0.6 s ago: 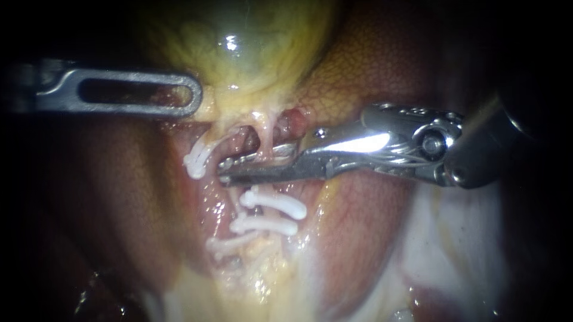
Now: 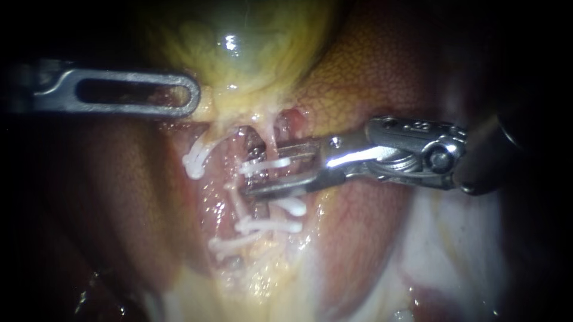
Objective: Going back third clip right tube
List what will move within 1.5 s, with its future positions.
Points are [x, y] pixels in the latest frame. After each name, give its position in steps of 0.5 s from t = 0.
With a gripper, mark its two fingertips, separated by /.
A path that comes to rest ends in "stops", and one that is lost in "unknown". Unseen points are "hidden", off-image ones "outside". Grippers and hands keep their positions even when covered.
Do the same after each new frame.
white surgical clip: [265, 165] [264, 166] [270, 168] [280, 170]
left gripper: [200, 93]/[196, 97] [197, 92]/[194, 96] [209, 94]/[206, 97] [231, 96]/[228, 100]
right gripper: [250, 152]/[244, 194] [314, 154]/[314, 210] [347, 153]/[349, 216] [359, 151]/[362, 215]

